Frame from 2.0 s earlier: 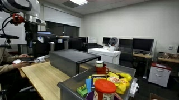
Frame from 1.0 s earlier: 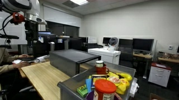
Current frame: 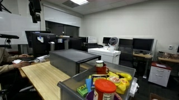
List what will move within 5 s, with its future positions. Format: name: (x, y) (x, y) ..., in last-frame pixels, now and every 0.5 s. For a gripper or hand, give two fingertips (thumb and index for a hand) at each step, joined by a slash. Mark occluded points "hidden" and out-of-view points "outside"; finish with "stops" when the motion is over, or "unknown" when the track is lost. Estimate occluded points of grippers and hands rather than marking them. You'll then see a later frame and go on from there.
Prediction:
gripper: (39, 21)/(36, 23) (52, 14)/(49, 17) (60, 15)/(56, 18) (63, 15)/(59, 19) (72, 14)/(67, 17) (81, 13)/(76, 18) (87, 18)/(81, 22) (89, 22)/(83, 25) (89, 23)/(83, 26) (95, 31)/(89, 32) (97, 36)/(91, 37)

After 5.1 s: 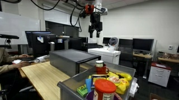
gripper: (98, 38)/(92, 38) (100, 42)/(94, 42) (103, 45)/(96, 45) (104, 51)/(98, 50) (103, 58)/(97, 56) (101, 62)/(97, 58) (101, 60)/(96, 56) (99, 57)/(95, 52) (99, 56)/(95, 52) (100, 57)/(96, 53) (102, 58)/(98, 53)

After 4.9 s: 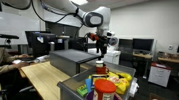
human hand on the right: (26, 63)/(29, 64) (26, 63)/(29, 64) (26, 63)/(30, 64) (26, 63)/(30, 64) (26, 63)/(30, 64) (29, 63)/(34, 63) (28, 62)/(33, 63) (28, 62)/(33, 63) (28, 62)/(33, 63) (28, 62)/(32, 63) (27, 62)/(32, 63)
human hand on the left: (25, 57)/(29, 56) (25, 57)/(29, 56) (25, 57)/(29, 56) (22, 54)/(25, 54) (4, 43)/(6, 41) (9, 42)/(10, 40) (11, 42)/(13, 39) (11, 42)/(13, 40) (10, 43)/(11, 40) stops
gripper: (102, 58)/(98, 53) (101, 59)/(97, 55) (102, 63)/(98, 58) (104, 63)/(100, 57) (105, 61)/(101, 56) (103, 61)/(100, 56) (102, 63)/(98, 58) (102, 65)/(99, 59) (103, 66)/(99, 60) stops

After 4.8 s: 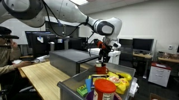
small labelled tin can: (100, 66) (100, 65) (99, 63) (99, 61) (95, 62) (92, 62) stops
gripper: (102, 66)/(100, 61) (103, 65)/(100, 60) (102, 63)/(99, 58) (102, 60)/(99, 55) (102, 54)/(99, 50) (100, 48)/(97, 45) (98, 50)/(95, 46) (96, 54)/(93, 50) (96, 57)/(93, 53) (96, 60)/(92, 56) (96, 61)/(92, 56)

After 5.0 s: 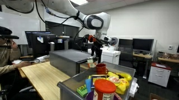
small labelled tin can: (92, 62) (92, 62) (92, 62) (91, 62) (89, 63) (85, 64) (84, 65) (84, 66) (84, 66) (81, 67) (77, 68)
gripper: (96, 61)/(92, 56) (97, 60)/(93, 56) (97, 62)/(94, 58) (97, 64)/(93, 60) (94, 64)/(90, 61) (90, 65)/(87, 61) (87, 64)/(84, 60) (86, 64)/(83, 61) (85, 64)/(83, 61) (84, 65)/(82, 62) (78, 66)/(77, 64)

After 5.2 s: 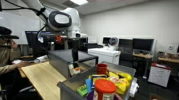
small labelled tin can: (74, 69) (69, 67) (65, 63) (64, 52) (63, 40) (66, 30) (73, 29) (77, 34) (80, 37) (82, 44) (84, 54)
human hand on the right: (26, 62)/(30, 64) (26, 62)/(30, 64) (26, 62)/(30, 64) (19, 66)/(21, 68) (10, 70)/(11, 72) (5, 72)/(6, 74) outside outside outside outside outside
human hand on the left: (11, 43)/(11, 40) (11, 43)/(11, 40) (10, 44)/(10, 41) (7, 46)/(6, 44) (3, 50)/(2, 48) (1, 51)/(0, 49) outside outside outside outside outside
gripper: (76, 67)/(75, 64) (70, 65)/(71, 62) (66, 61)/(67, 58) (62, 50)/(64, 49) (62, 36)/(64, 37) (66, 24)/(68, 27) (75, 24)/(74, 29) (79, 31)/(76, 35) (83, 34)/(79, 37) (85, 37)/(79, 40) (87, 39)/(81, 42)

